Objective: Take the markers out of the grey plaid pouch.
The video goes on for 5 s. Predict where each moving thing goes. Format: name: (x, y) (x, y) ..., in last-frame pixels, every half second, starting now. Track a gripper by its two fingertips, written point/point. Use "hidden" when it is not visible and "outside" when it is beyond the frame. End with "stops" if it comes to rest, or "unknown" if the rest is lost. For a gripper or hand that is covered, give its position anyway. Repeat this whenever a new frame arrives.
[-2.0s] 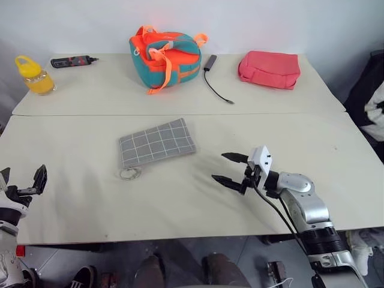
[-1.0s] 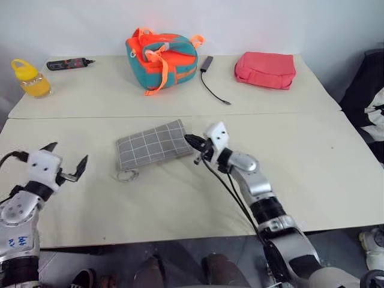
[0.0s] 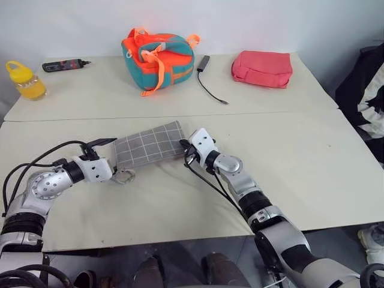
grey plaid pouch: (150, 145) (151, 144) (157, 143) (171, 142) (179, 141) (180, 140) (178, 140) (177, 140) (179, 140) (183, 137) (184, 137)
left gripper: (117, 139)/(119, 167) (131, 152)/(126, 167) (140, 156)/(137, 162) (157, 154)/(154, 159) (167, 153)/(165, 158) (167, 152)/(166, 157) (165, 152)/(163, 157) (163, 152)/(161, 157) (165, 149)/(163, 155) (168, 147)/(166, 152) (170, 148)/(168, 153)
right gripper: (179, 141)/(181, 145) (182, 140)/(183, 144) (182, 144)/(181, 150) (179, 159)/(173, 169) (176, 167)/(167, 176) (166, 163)/(161, 170) (170, 164)/(166, 170) (174, 165)/(171, 170) (172, 165)/(165, 172) (167, 160)/(157, 173) (164, 158)/(160, 164)

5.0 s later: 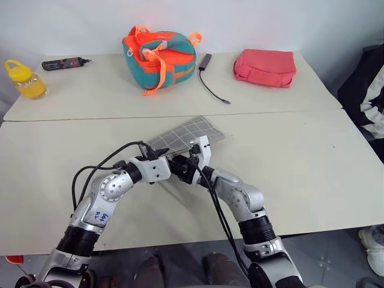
grey plaid pouch: (184, 137) (184, 138) (183, 138) (182, 138) (176, 141) (166, 143) (161, 148) (160, 147) (164, 145) (176, 145) (186, 152)
left gripper: (170, 148)/(168, 153) (170, 149)/(169, 154) (169, 150)/(168, 155) (169, 151)/(166, 156) (164, 152)/(162, 156) (153, 156)/(151, 160) (139, 164)/(139, 167) (139, 160)/(139, 164) (142, 156)/(143, 161) (147, 150)/(150, 156) (158, 157)/(163, 164)
right gripper: (164, 158)/(160, 164) (163, 162)/(160, 167) (165, 162)/(163, 165) (170, 163)/(169, 166) (180, 159)/(179, 161) (190, 154)/(188, 155) (208, 145)/(206, 147) (211, 140)/(205, 146) (214, 122)/(209, 129) (186, 144)/(187, 147) (178, 153)/(180, 156)

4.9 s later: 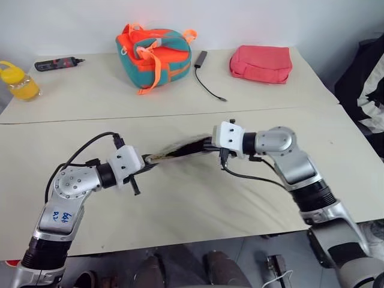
grey plaid pouch: (183, 150) (198, 160) (200, 157) (198, 148) (199, 152) (200, 156) (199, 154) (193, 142) (173, 127) (170, 126) (175, 129)
black marker with red cap: hidden hidden hidden hidden hidden hidden hidden (191, 143) (206, 134) (236, 152) (236, 142)
left gripper: (154, 155)/(160, 163) (173, 165)/(177, 171) (178, 164)/(182, 169) (180, 155)/(184, 159) (182, 160)/(185, 164) (183, 165)/(187, 169) (181, 163)/(184, 166) (172, 150)/(175, 154) (154, 136)/(157, 139) (148, 135)/(151, 137) (154, 138)/(157, 141)
right gripper: (177, 151)/(178, 154) (185, 161)/(186, 165) (187, 158)/(190, 165) (188, 148)/(190, 155) (188, 153)/(190, 160) (187, 158)/(190, 166) (187, 157)/(188, 162) (183, 144)/(184, 148) (209, 130)/(208, 140) (236, 149)/(236, 157) (216, 121)/(213, 140)

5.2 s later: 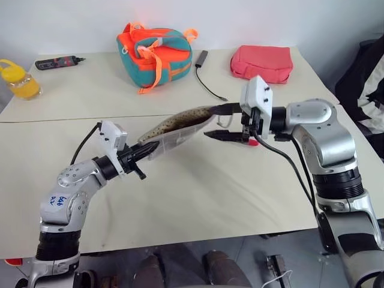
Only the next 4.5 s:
grey plaid pouch: (178, 131) (190, 142) (192, 151) (192, 153) (192, 154) (193, 153) (188, 140) (165, 132) (139, 133) (124, 134)
black marker with red cap: (236, 138) (239, 146) (240, 149) hidden hidden hidden (242, 153) stops
green highlighter marker: hidden hidden hidden hidden hidden hidden (187, 145) (199, 144) (205, 150) (209, 155)
left gripper: (157, 140)/(160, 142) (171, 149)/(174, 152) (174, 157)/(178, 160) (174, 159)/(177, 162) (175, 160)/(178, 162) (175, 160)/(178, 163) (167, 149)/(170, 153) (147, 147)/(151, 152) (125, 147)/(129, 156) (110, 146)/(120, 164)
right gripper: (208, 110)/(203, 133) (185, 137)/(185, 145) (180, 150)/(182, 157) (178, 153)/(181, 161) (177, 154)/(179, 161) (179, 157)/(181, 161) (184, 144)/(184, 149) (202, 142)/(202, 149) (210, 147)/(208, 156) (216, 146)/(211, 163)

